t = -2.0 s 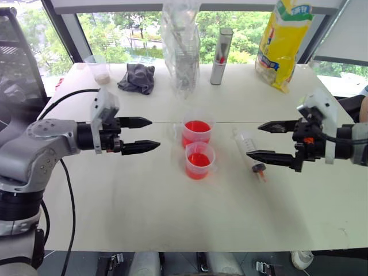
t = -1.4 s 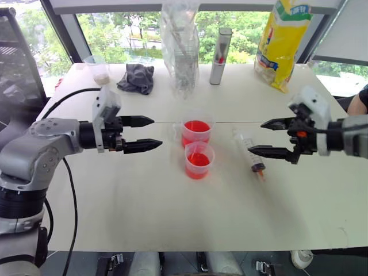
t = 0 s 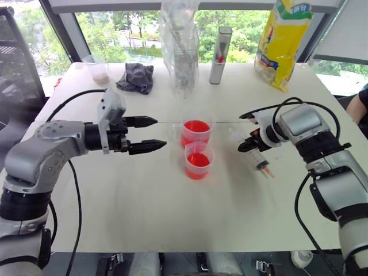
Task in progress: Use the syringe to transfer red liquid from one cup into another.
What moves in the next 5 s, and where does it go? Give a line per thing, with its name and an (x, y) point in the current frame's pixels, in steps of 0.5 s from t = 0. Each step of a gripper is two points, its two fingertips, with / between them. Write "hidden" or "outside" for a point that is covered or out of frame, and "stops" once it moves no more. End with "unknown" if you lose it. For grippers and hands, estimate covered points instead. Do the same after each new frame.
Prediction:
clear plastic syringe with orange tip: (250, 151) (228, 120) (201, 86) (198, 95) (194, 104) (193, 108) (191, 109) (194, 107) stops
left gripper: (158, 121)/(167, 143) (162, 100)/(172, 121) (169, 74)/(178, 95) (177, 76)/(187, 96) (185, 78)/(195, 98) (190, 81)/(201, 96) (194, 85)/(199, 87) (198, 82)/(202, 85) (200, 78)/(204, 82) (200, 77)/(204, 80) (200, 75)/(204, 79)
right gripper: (246, 144)/(237, 150) (228, 113)/(216, 119) (206, 80)/(190, 86) (203, 87)/(187, 94) (200, 95)/(185, 102) (198, 99)/(183, 106) (197, 101)/(181, 108) (200, 100)/(184, 106) stops

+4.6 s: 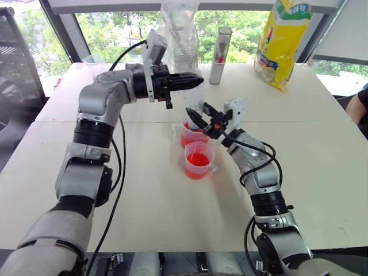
clear plastic syringe with orange tip: (196, 106) (195, 106) (194, 106) (191, 105) (197, 87) (201, 95) (199, 111) (197, 113) (198, 115) (198, 115) (197, 118)
left gripper: (200, 76)/(204, 80) (199, 75)/(204, 79) (194, 70)/(203, 81) (176, 62)/(188, 81) (155, 64)/(168, 80) (164, 62)/(177, 79) (177, 60)/(186, 77) (188, 62)/(194, 81) (197, 71)/(202, 84) (203, 79)/(208, 82) (202, 82)/(206, 86)
right gripper: (201, 101)/(186, 108) (201, 102)/(185, 108) (200, 104)/(184, 110) (197, 104)/(182, 111) (202, 87)/(186, 94) (204, 96)/(188, 106) (202, 111)/(187, 122) (201, 113)/(186, 124) stops

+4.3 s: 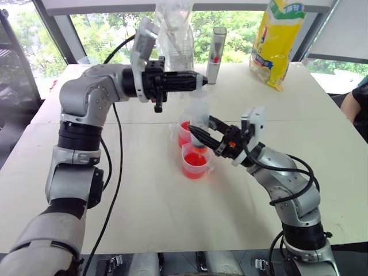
clear plastic syringe with orange tip: (199, 114) (198, 117) (197, 120) (196, 122) (198, 120) (200, 114) (202, 109) (234, 117) (249, 135) (245, 153) (245, 153)
left gripper: (204, 77)/(208, 81) (202, 81)/(207, 84) (201, 85)/(206, 88) (201, 86)/(204, 91) (203, 80)/(206, 92) (188, 75)/(194, 95) (169, 84)/(178, 104) (172, 109)/(180, 131) (172, 122)/(180, 146) (167, 122)/(175, 147) (159, 121)/(168, 145)
right gripper: (202, 114)/(188, 125) (201, 115)/(186, 126) (200, 115)/(185, 126) (199, 115)/(184, 126) (201, 114)/(186, 125) (204, 108)/(188, 118) (206, 104)/(190, 114) (233, 108)/(221, 116) (246, 125)/(236, 132) (241, 143)/(233, 150) (253, 129)/(239, 141)

